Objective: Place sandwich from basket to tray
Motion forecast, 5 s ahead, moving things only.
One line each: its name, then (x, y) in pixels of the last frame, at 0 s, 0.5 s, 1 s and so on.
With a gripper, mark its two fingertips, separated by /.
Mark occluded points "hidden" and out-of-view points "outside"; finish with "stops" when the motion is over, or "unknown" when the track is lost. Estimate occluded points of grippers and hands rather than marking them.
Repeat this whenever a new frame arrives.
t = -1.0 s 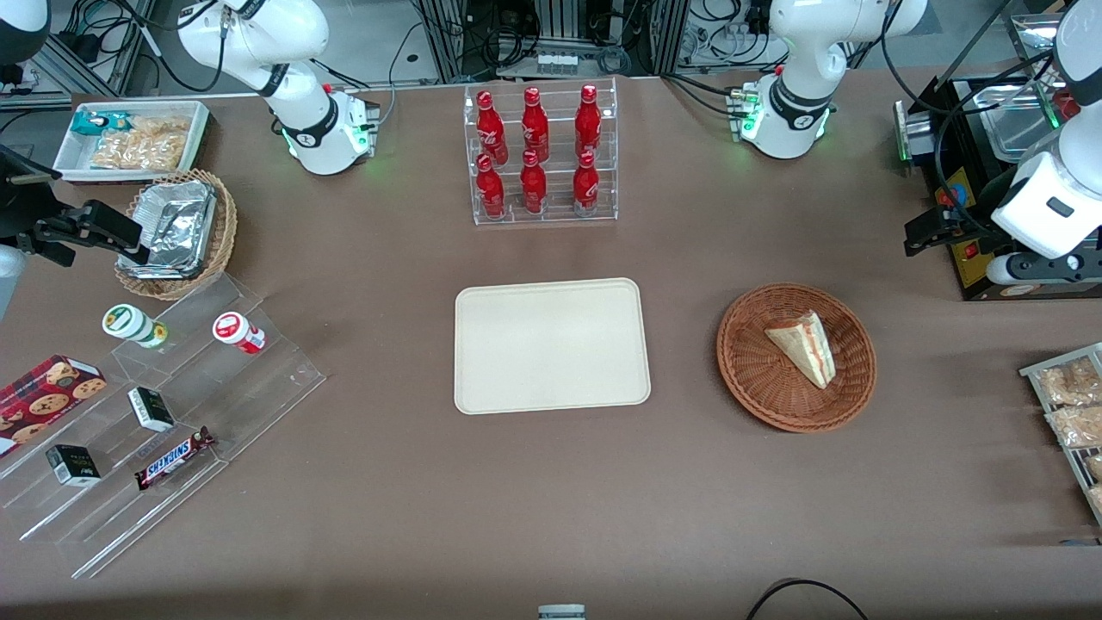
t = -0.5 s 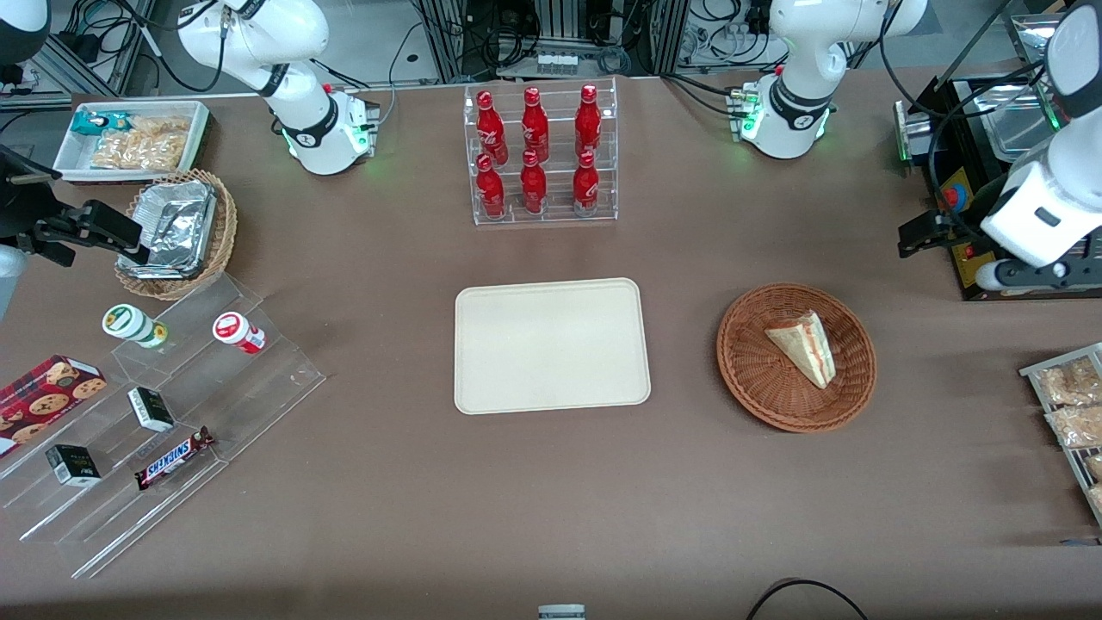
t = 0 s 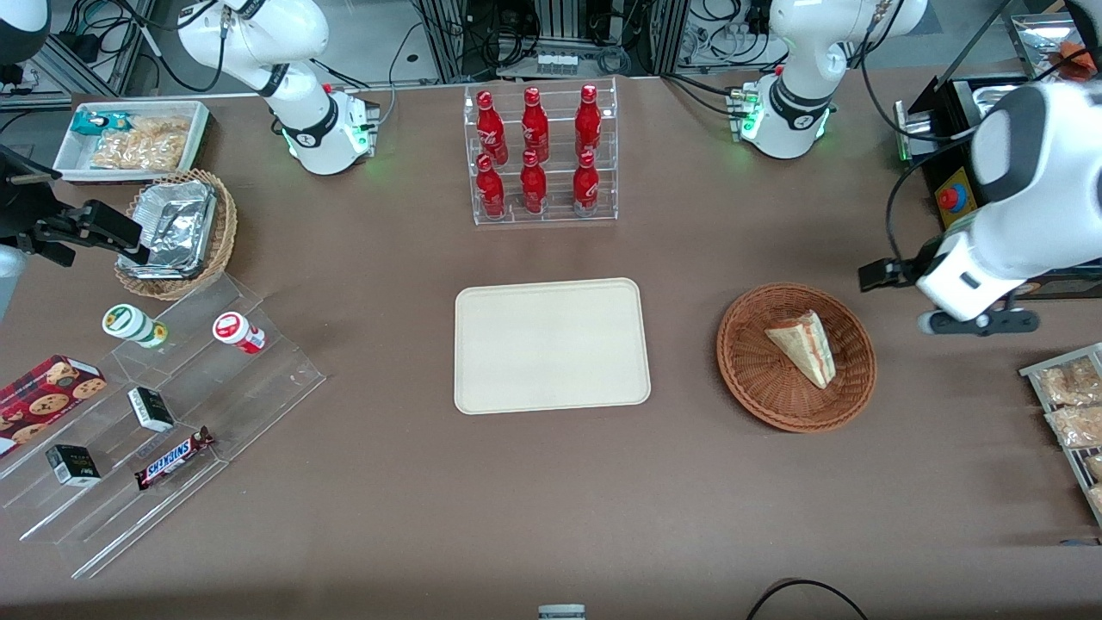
triangular sandwich: (804, 346) (804, 346) (804, 346) (804, 346) (804, 346) (804, 345) (801, 338) (762, 333) (691, 336) (624, 338) (569, 335)
gripper: (866, 285)/(925, 283) (830, 314)/(882, 311) (801, 328)/(845, 310) (794, 344)/(828, 316) (786, 348)/(818, 320) (793, 344)/(809, 331) (804, 328)/(816, 322) (773, 314)/(782, 313) (695, 318)/(703, 318) (618, 320)/(626, 320) (559, 314)/(567, 313)

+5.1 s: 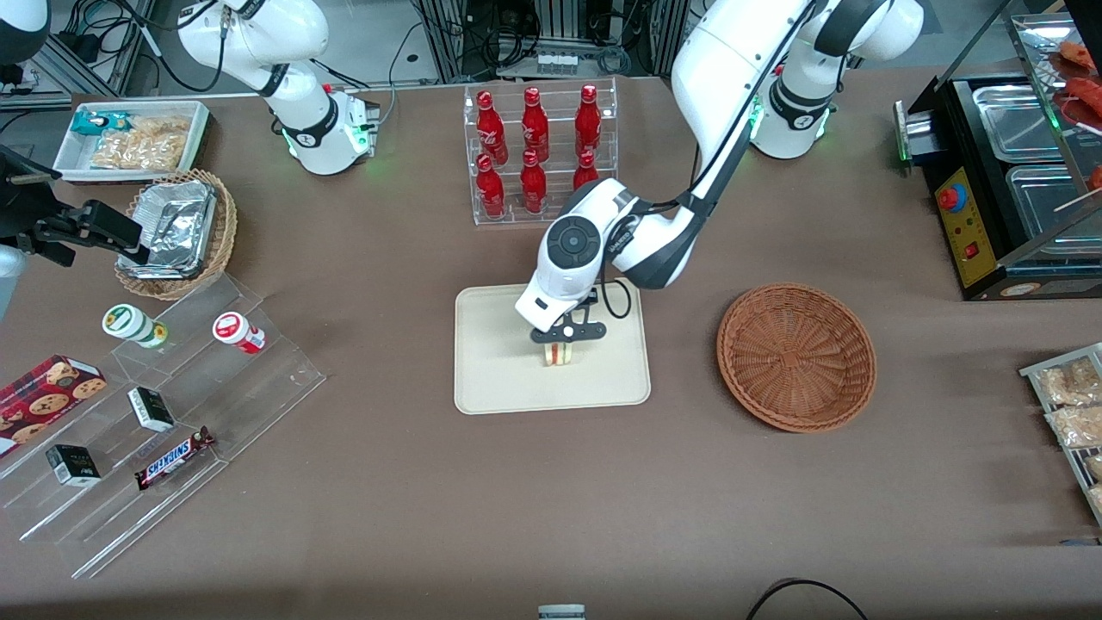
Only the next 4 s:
gripper: (554, 312)/(561, 311) (548, 320)/(555, 319) (539, 325)/(557, 323) (524, 323)/(571, 317) (577, 321)/(626, 312) (636, 330)/(686, 318) (716, 324)/(770, 315) (789, 281)/(848, 277) (857, 237)/(921, 241)

